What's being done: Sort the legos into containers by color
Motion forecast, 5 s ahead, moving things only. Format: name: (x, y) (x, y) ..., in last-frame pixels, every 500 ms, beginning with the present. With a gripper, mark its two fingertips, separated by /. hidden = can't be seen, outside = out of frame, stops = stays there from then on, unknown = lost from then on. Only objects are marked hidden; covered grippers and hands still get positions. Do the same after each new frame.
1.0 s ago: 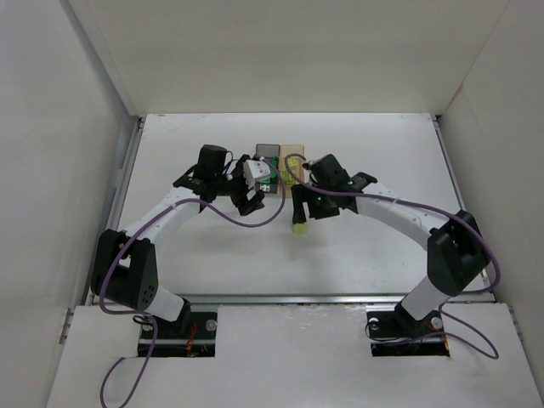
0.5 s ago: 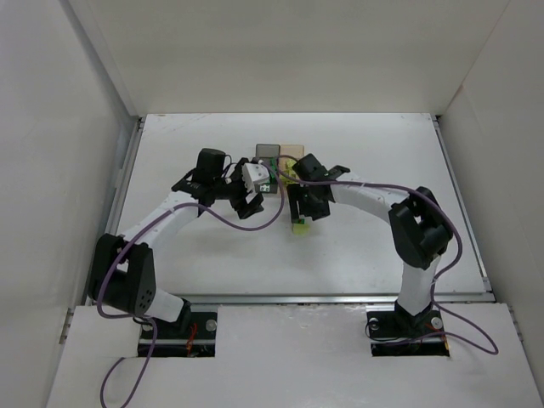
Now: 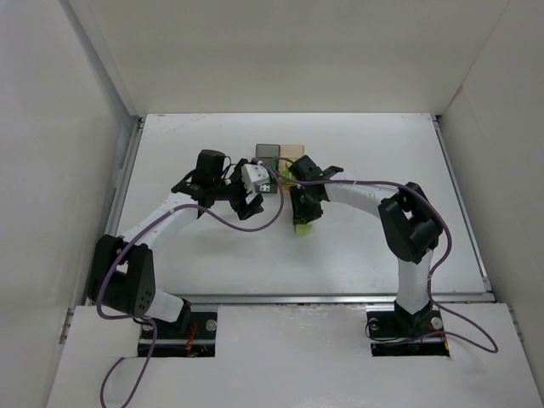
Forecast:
lime lego brick: (303, 229) (295, 214) (284, 194) (276, 182) (274, 182) (272, 181) (269, 185) (262, 196) hidden hidden hidden
dark green lego brick: (303, 222) (295, 207) (285, 187) (278, 175) (277, 175) (275, 174) (273, 172) (269, 160) (272, 163) hidden hidden
left gripper: (262, 205)/(258, 185) (266, 200)/(257, 185) (273, 192)/(255, 185) (280, 188)/(258, 185) (280, 187)/(260, 185) (280, 182)/(261, 181) (277, 186)/(259, 186) (270, 196)/(254, 194) (275, 191)/(263, 186) (293, 172)/(287, 157) (272, 154)/(254, 140)
right gripper: (297, 224)/(309, 221) (289, 209)/(301, 208) (279, 187)/(292, 190) (273, 174)/(285, 179) (271, 173)/(284, 179) (269, 173)/(282, 178) (267, 169)/(279, 175) (265, 153)/(277, 159) (262, 144)/(278, 150) (304, 135)/(321, 142) (335, 144)/(352, 151)

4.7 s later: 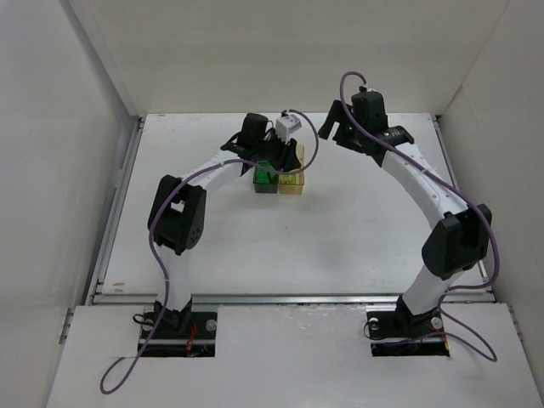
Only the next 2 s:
left gripper: (300, 166)/(296, 146) (251, 145)/(223, 135) (202, 125)/(150, 125) (188, 166)/(137, 176) (187, 175)/(138, 189)
right gripper: (320, 136)/(337, 143) (346, 150)/(363, 158) (372, 163)/(388, 172) (395, 172)/(408, 183) (397, 177)/(410, 188)

